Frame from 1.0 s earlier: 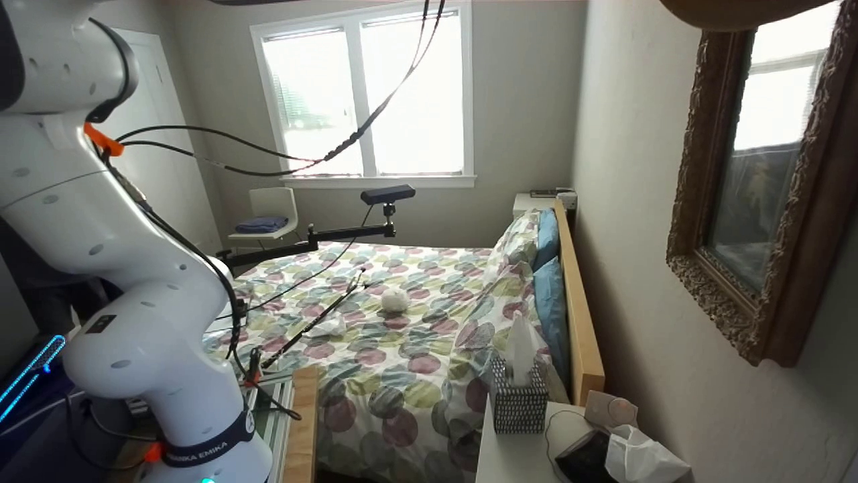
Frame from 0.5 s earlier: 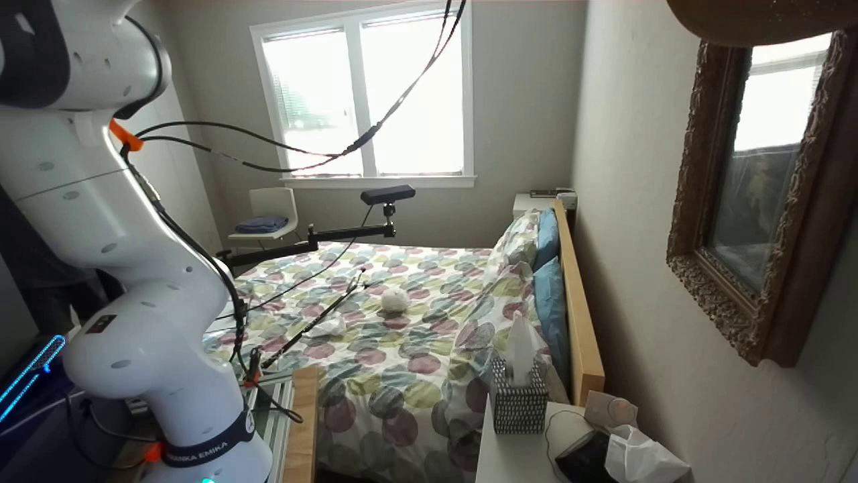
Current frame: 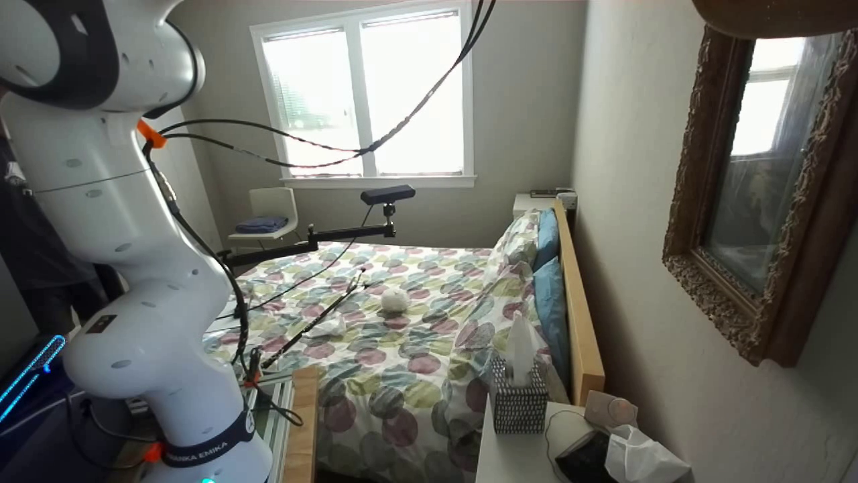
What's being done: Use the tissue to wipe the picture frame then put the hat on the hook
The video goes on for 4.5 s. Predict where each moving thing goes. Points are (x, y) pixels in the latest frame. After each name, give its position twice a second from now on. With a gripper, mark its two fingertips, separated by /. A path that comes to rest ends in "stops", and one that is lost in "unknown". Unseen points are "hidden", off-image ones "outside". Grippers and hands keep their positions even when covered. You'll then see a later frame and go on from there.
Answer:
brown cowboy hat: (778, 15) (778, 16) (784, 15) (778, 29) (772, 38) (766, 47) (760, 56) stops
gripper: outside outside outside outside outside outside outside outside (586, 79)/(547, 111) (561, 201)/(525, 202)

